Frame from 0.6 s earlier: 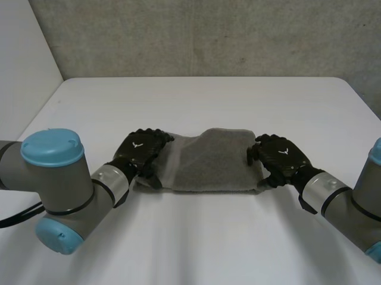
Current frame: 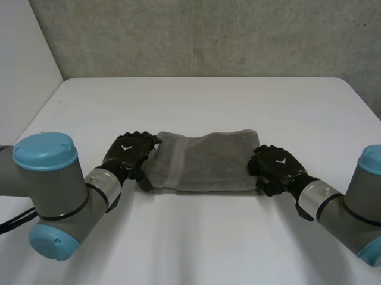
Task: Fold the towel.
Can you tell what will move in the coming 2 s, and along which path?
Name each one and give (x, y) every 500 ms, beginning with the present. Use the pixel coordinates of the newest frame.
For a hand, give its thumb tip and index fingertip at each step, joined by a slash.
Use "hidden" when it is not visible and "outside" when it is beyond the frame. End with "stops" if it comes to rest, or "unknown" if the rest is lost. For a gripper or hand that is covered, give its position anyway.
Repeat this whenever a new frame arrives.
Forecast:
gray towel: (201, 162) (216, 167) (219, 177) (221, 178) (223, 180)
left robot hand: (148, 188)/(161, 141) (145, 186)/(156, 138) (149, 181)/(158, 130) (180, 176)/(186, 124) (197, 201)/(197, 153)
right robot hand: (258, 185)/(252, 173) (230, 175)/(221, 161) (204, 192)/(188, 168) (252, 179)/(232, 126) (243, 194)/(227, 148)

